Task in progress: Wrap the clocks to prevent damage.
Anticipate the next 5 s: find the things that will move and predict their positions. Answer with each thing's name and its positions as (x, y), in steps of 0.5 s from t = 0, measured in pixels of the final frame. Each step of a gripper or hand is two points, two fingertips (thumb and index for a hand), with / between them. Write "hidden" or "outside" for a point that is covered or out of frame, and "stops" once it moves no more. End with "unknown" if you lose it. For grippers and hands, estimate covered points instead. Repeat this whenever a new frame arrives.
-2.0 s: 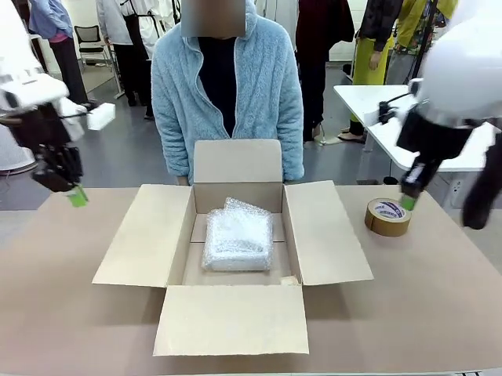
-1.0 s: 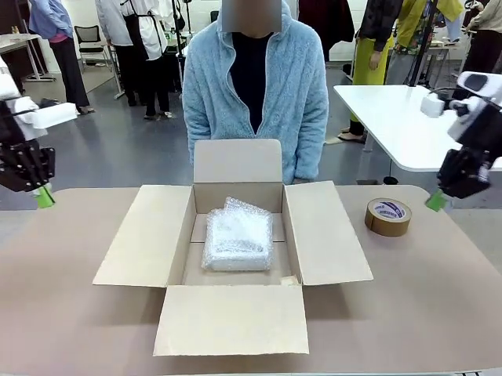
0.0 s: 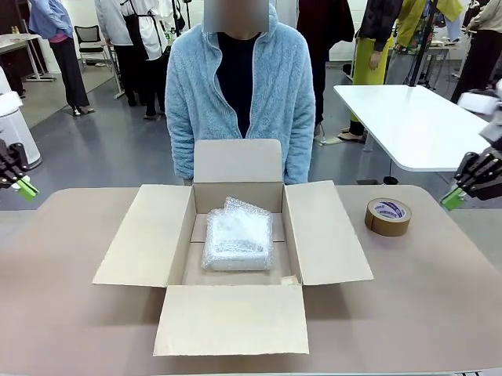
hand on the left: (194, 200)/(190, 208) (195, 200)/(191, 208) (195, 200)/(191, 208) (195, 200)/(191, 208) (195, 196)/(191, 205) (199, 180)/(197, 190) (202, 181)/(201, 195) (192, 218)/(187, 243) (182, 255)/(173, 291) (198, 236)/(190, 259) (199, 232)/(191, 249)
hand on the right: outside outside outside (282, 189)/(286, 198) (274, 160)/(274, 169) (259, 165)/(262, 177) (239, 186)/(253, 206) (239, 187)/(253, 209) (239, 189)/(253, 211) (241, 190)/(257, 207) (250, 210)/(278, 235)
robot's left gripper: (33, 199)/(33, 199) (45, 205)/(45, 205) (60, 216)/(60, 216) stops
robot's right gripper: (445, 207)/(445, 207) (441, 219)/(441, 219) (425, 228)/(426, 228) stops

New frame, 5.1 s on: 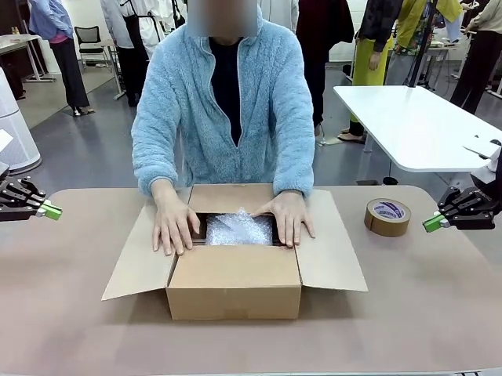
hand on the left: (198, 232)/(191, 248) (204, 164)/(200, 172) (203, 181)/(200, 190) (194, 189)/(190, 198) (193, 190)/(190, 199) (196, 189)/(193, 198) stops
robot's left gripper: (59, 216)/(59, 216) (59, 216)/(59, 216) (59, 216)/(59, 216) (63, 221)/(63, 221) (104, 255)/(105, 255) (128, 246)/(128, 245) (149, 227)/(150, 227) (175, 213)/(175, 213) (192, 215)/(192, 215) stops

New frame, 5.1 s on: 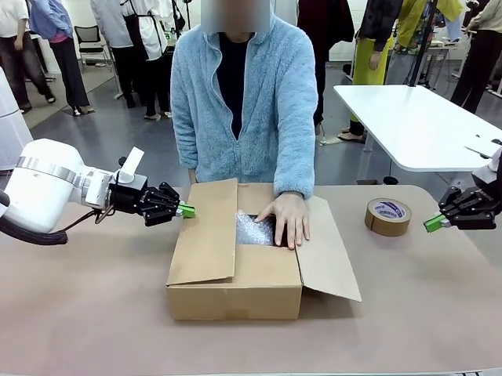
hand on the left: (198, 186)/(195, 195) (198, 186)/(195, 195) (196, 190)/(193, 198) (191, 192)/(187, 200) (190, 191)/(186, 200) (196, 190)/(192, 199) (203, 188)/(199, 197) stops
hand on the right: (256, 220)/(278, 245) (256, 197)/(263, 208) (283, 192)/(288, 201) outside outside outside outside outside outside outside outside
robot's right gripper: (426, 228)/(426, 228) (426, 228)/(426, 228) (426, 228)/(426, 228) (405, 226)/(406, 226) (369, 230)/(369, 230) (363, 229)/(363, 229) (362, 230)/(362, 230) (340, 235)/(340, 235) (326, 218)/(327, 218) (311, 212)/(311, 213) (291, 207)/(291, 208)

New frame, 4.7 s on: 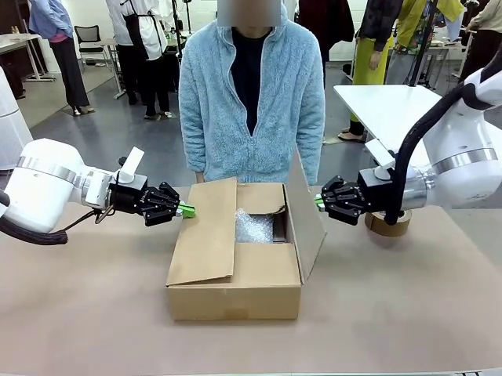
brown tape roll: (387, 217) (387, 217) (387, 217) (387, 217) (387, 216) (271, 145) (249, 146) (233, 157) (233, 173) (232, 185) (231, 187)
hand on the left: (205, 188)/(201, 197) (205, 188)/(201, 197) (205, 187)/(201, 196) (207, 185)/(203, 194) (211, 181)/(207, 190) (237, 138)/(235, 146) (237, 126)/(234, 132) (225, 143)/(226, 154) (221, 173)/(224, 186) (222, 213)/(223, 228) (221, 254)/(222, 272)
hand on the right: outside outside outside outside (358, 196)/(372, 199) (291, 143)/(296, 159) (255, 132)/(257, 145) (232, 135)/(240, 147) (228, 148)/(240, 160) (228, 162)/(241, 174) (228, 166)/(240, 176)
robot's right gripper: (304, 207)/(304, 207) (281, 211)/(281, 211) (270, 223)/(270, 223) stops

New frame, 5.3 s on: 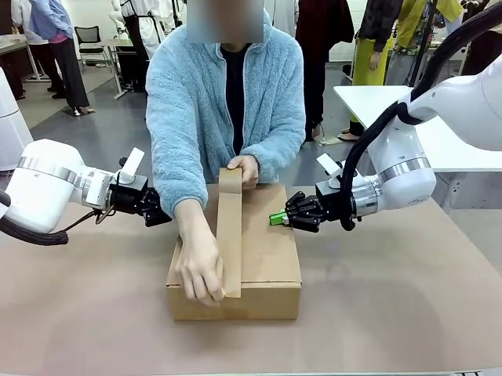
brown tape roll: (231, 186) (234, 186) (233, 187) (233, 184) (234, 173) (234, 162) (235, 168) (238, 179) (238, 181) (245, 180) (271, 172)
hand on the left: (220, 280)/(222, 298) (226, 293)/(224, 314) (239, 289)/(230, 314) (259, 281)/(240, 306) (261, 280)/(240, 306) (261, 278)/(239, 306) (262, 278)/(240, 308) (262, 278)/(240, 312) (260, 240)/(246, 270) (255, 188)/(253, 206) (249, 188)/(254, 193)
hand on the right: (228, 167)/(240, 176) (232, 168)/(244, 179) (231, 167)/(243, 179) (232, 162)/(243, 176) (232, 153)/(243, 165) (233, 142)/(243, 153) (234, 152)/(244, 162) (236, 167)/(247, 176) (236, 171)/(248, 180) (242, 170)/(253, 179) (267, 160)/(278, 171)

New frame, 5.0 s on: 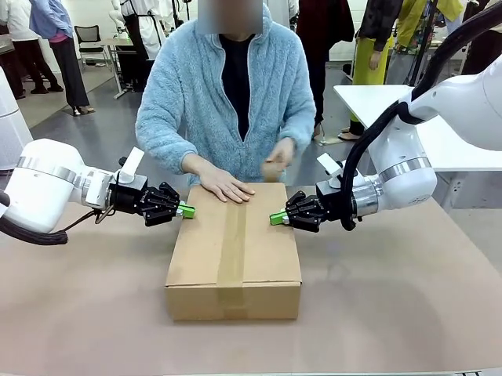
cardboard box: (235, 251) (235, 251) (235, 251) (235, 251) (235, 251) (235, 251) (235, 251) (235, 251) (243, 225) (256, 184) (335, 146)
brown tape roll: (271, 172) (373, 206) stops
hand on the left: (249, 188)/(254, 193) (244, 186)/(251, 196) (224, 159)/(228, 165) (197, 187)/(193, 196) (191, 192)/(187, 200) (192, 191)/(187, 202) (192, 187)/(186, 204) (193, 184)/(185, 206) (199, 165)/(191, 186) (211, 137)/(203, 158) (274, 119)/(279, 136)
hand on the right: (267, 160)/(278, 171) (359, 192)/(374, 196) (328, 164)/(339, 174) outside outside outside outside (282, 181)/(292, 213) (279, 163)/(293, 187) (282, 138)/(299, 155) (318, 109)/(334, 123)
robot's left gripper: (195, 214)/(195, 214) (195, 214)/(195, 214) (195, 214)/(195, 214) (192, 193)/(192, 193) (161, 144)/(162, 143) (124, 148)/(124, 148) (123, 150)/(123, 150) (124, 149)/(124, 149) (124, 149)/(124, 149) (109, 154)/(128, 135) (103, 151)/(126, 129)
robot's right gripper: (269, 221)/(269, 221) (269, 221)/(269, 221) (269, 221)/(269, 221) (266, 203)/(266, 203) (267, 165)/(267, 165) (305, 172)/(305, 172) (306, 171)/(306, 171) (305, 170)/(305, 171) (305, 170)/(305, 170) (308, 160)/(311, 179) (305, 166)/(307, 186)

